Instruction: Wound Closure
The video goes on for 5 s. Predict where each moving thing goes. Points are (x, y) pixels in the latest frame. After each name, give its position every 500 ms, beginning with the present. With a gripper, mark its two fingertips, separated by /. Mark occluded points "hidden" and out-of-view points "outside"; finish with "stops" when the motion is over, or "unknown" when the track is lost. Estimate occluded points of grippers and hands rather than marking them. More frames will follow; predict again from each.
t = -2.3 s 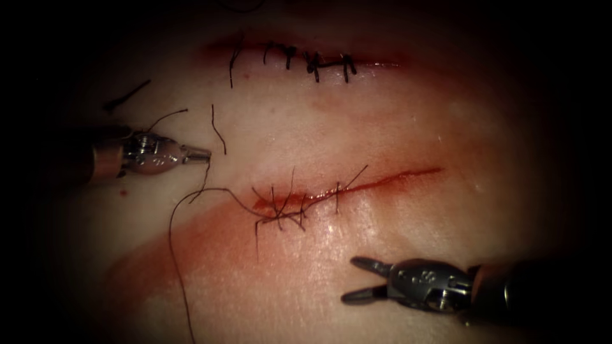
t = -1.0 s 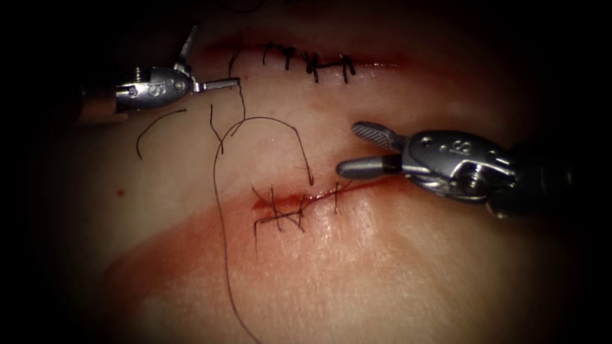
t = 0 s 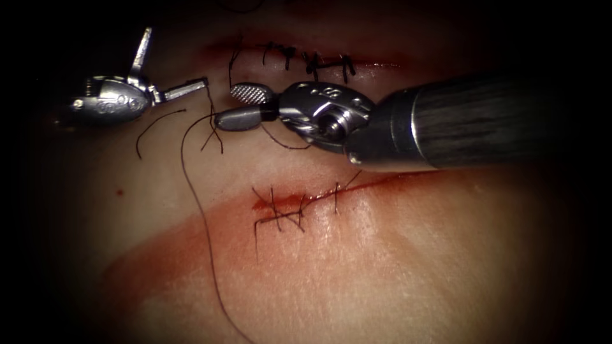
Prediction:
long black suture with needle: (204, 186) (204, 188) (204, 190) (203, 193) (203, 198) (203, 212) stops
knotted black suture scrap: (212, 115) (212, 117) (212, 121) (214, 126) (215, 123) (247, 111) (366, 133) (525, 184) (514, 200) (528, 229) (513, 208)
left gripper: (149, 28)/(208, 82) (152, 34)/(208, 86) (154, 39)/(208, 90) (154, 42)/(207, 96) (150, 45)/(205, 97) (142, 51)/(198, 103) (124, 66)/(181, 117) (125, 74)/(180, 125) (124, 82)/(178, 133) (116, 89)/(171, 138) (123, 98)/(177, 146)
right gripper: (230, 91)/(214, 120) (224, 95)/(209, 125) (216, 101)/(204, 127) (205, 109)/(200, 120) (214, 101)/(202, 127) (237, 112)/(235, 118) (358, 134)/(356, 140) (521, 180)/(518, 190) (503, 191)/(489, 223) (506, 217)/(492, 251) (494, 188)/(482, 224)

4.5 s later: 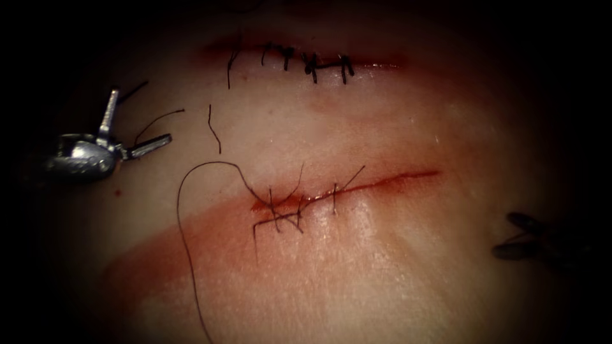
knotted black suture scrap: (528, 229) (513, 208) (481, 217) (465, 248) hidden (529, 248) (490, 273) (466, 287) (471, 278) (486, 266) (502, 267)
left gripper: (116, 89)/(171, 138) (123, 98)/(177, 146) (140, 111)/(192, 160) (151, 120)/(202, 171) (151, 120)/(202, 172) (150, 121)/(199, 174) (149, 124)/(199, 176) (150, 126)/(200, 178) (159, 130)/(209, 183) (169, 134)/(219, 189) (210, 159)/(253, 221)
right gripper: (506, 217)/(492, 251) (494, 188)/(482, 224) (466, 195)/(457, 232) (450, 233)/(441, 269) outside (531, 207)/(527, 214) (494, 224)/(489, 229) (459, 237)/(454, 242) (473, 235)/(465, 257) (493, 232)/(482, 273) (494, 228)/(484, 272)

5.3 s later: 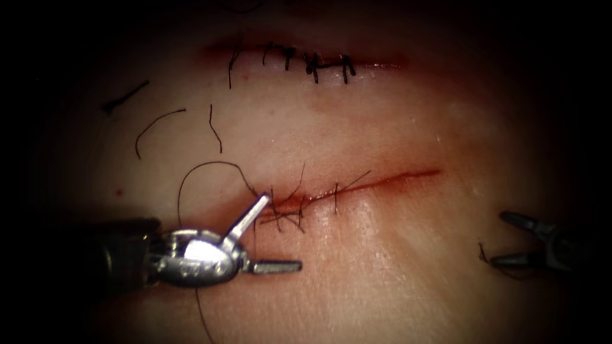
long black suture with needle: (201, 212) (201, 212) (201, 212) (200, 219) (198, 208) (204, 206) (182, 199) (195, 165) (214, 140) (227, 131) (217, 175)
left gripper: (268, 195)/(302, 266) (231, 190)/(241, 269) (243, 160)/(242, 222) (256, 183)/(251, 199) (254, 166)/(253, 174) (261, 161)/(260, 170) (224, 149)/(225, 160) (222, 83)/(223, 92) (217, 37)/(219, 41) (212, 14)/(220, 27) (228, 82)/(253, 149)
right gripper: (500, 215)/(489, 261) (428, 192)/(415, 240) (403, 215)/(391, 262) (392, 229)/(381, 277) (394, 243)/(382, 290) (392, 242)/(381, 289) (388, 239)/(377, 286) (379, 240)/(368, 287) (365, 248)/(353, 293) (356, 252)/(343, 296) (365, 243)/(353, 287)

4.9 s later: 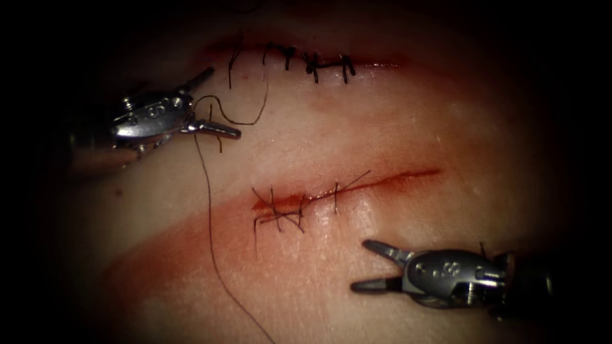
short black suture tail: (357, 180) (357, 180) (357, 180) (357, 180) (357, 180) (351, 177) (346, 174) (343, 174) stops
left gripper: (213, 69)/(241, 135) (288, 136)/(303, 206) (344, 136)/(359, 197) (377, 154)/(382, 173) (373, 158)/(378, 178) (370, 163)/(371, 174) (365, 165)/(365, 172) (361, 163)/(360, 170) (360, 161)/(358, 168) stops
right gripper: (362, 243)/(351, 287) (375, 242)/(363, 286) (388, 248)/(377, 292) (394, 253)/(382, 297) (395, 253)/(383, 298) (396, 253)/(385, 297) (391, 234)/(377, 276) (376, 200)/(357, 237) (359, 182)/(341, 216) (342, 164)/(325, 196) (329, 159)/(313, 189)

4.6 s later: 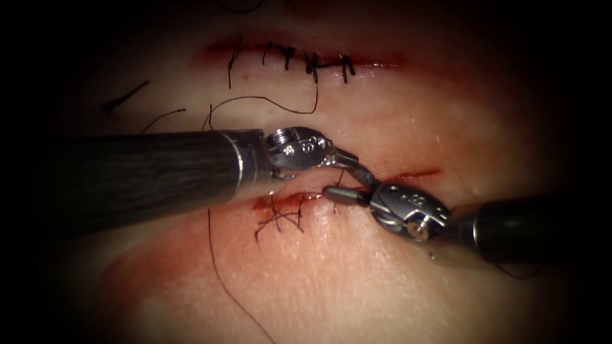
short black suture tail: (342, 172) (341, 172) (340, 173) (331, 169) (308, 160) (286, 150) (216, 162) (164, 173) (178, 179) (183, 178) (183, 176)
bent black suture tail: (281, 216) (281, 209) (281, 202) (281, 197) stops
left gripper: (359, 159)/(357, 165) (358, 160)/(356, 167) (357, 162)/(355, 169) (348, 159)/(346, 166) (325, 149)/(324, 157) (302, 139)/(301, 147) (230, 153)/(230, 160) (172, 166)/(175, 177) (174, 167)/(184, 207) (161, 179)/(173, 223) (205, 180)/(213, 207)
right gripper: (338, 161)/(322, 192) (327, 159)/(311, 188) (316, 158)/(299, 184) (316, 161)/(299, 187) (333, 172)/(317, 201) (350, 183)/(335, 215) (377, 190)/(362, 221) (398, 196)/(385, 228) (399, 203)/(386, 236) (399, 207)/(386, 240) (398, 208)/(385, 241)

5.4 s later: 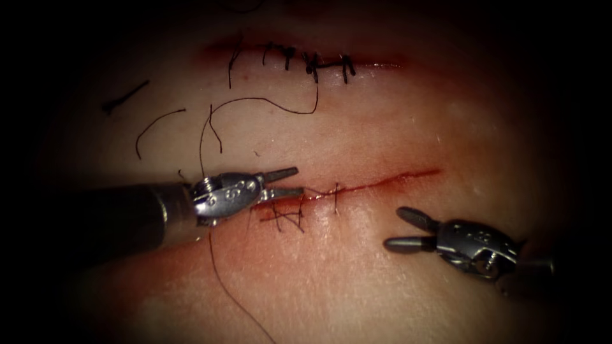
bent black suture tail: (281, 195) (281, 195) (280, 199) (276, 206) (286, 201) (288, 200) (289, 200) (290, 200) (290, 200) (289, 202) (272, 199)
left gripper: (297, 170)/(303, 192) (287, 186)/(291, 205) (292, 194)/(293, 206) (287, 204)/(287, 209) (301, 198)/(301, 205) (305, 196)/(305, 204) (308, 195)/(308, 202) (311, 195)/(311, 202) (310, 196)/(310, 203) (311, 198)/(311, 205) (290, 193)/(290, 202)
right gripper: (397, 211)/(383, 245) (393, 213)/(380, 247) (390, 214)/(375, 246) (377, 199)/(363, 234) (349, 177)/(335, 218) (327, 171)/(315, 211) (310, 166)/(300, 205) (300, 161)/(291, 201) (293, 162)/(285, 202) (295, 161)/(286, 203) (338, 182)/(326, 223)

